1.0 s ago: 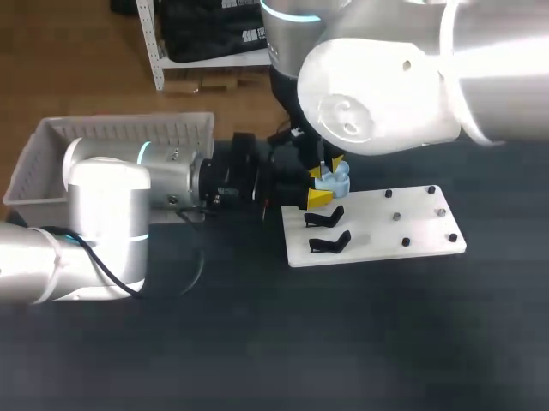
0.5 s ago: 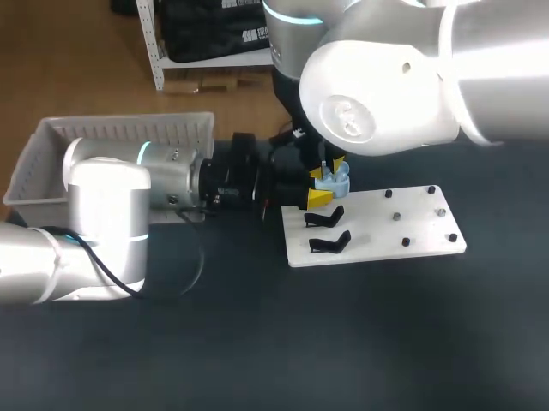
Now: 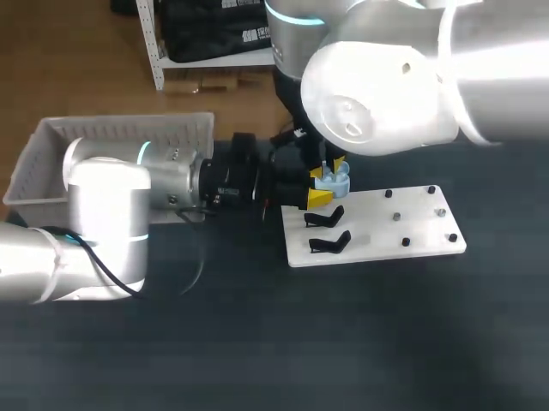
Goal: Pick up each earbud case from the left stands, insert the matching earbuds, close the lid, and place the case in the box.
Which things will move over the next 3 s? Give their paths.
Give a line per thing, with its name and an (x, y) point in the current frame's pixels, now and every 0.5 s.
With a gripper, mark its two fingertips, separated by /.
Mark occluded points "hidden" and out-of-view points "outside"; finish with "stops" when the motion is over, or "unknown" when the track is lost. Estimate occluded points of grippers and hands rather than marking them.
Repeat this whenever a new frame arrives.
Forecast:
robot's right gripper: (323, 175)/(332, 170) (323, 174)/(333, 170) (323, 176)/(332, 172) (316, 179)/(339, 168) (325, 143)/(382, 132) (342, 151)/(397, 143) (343, 171)/(398, 158)

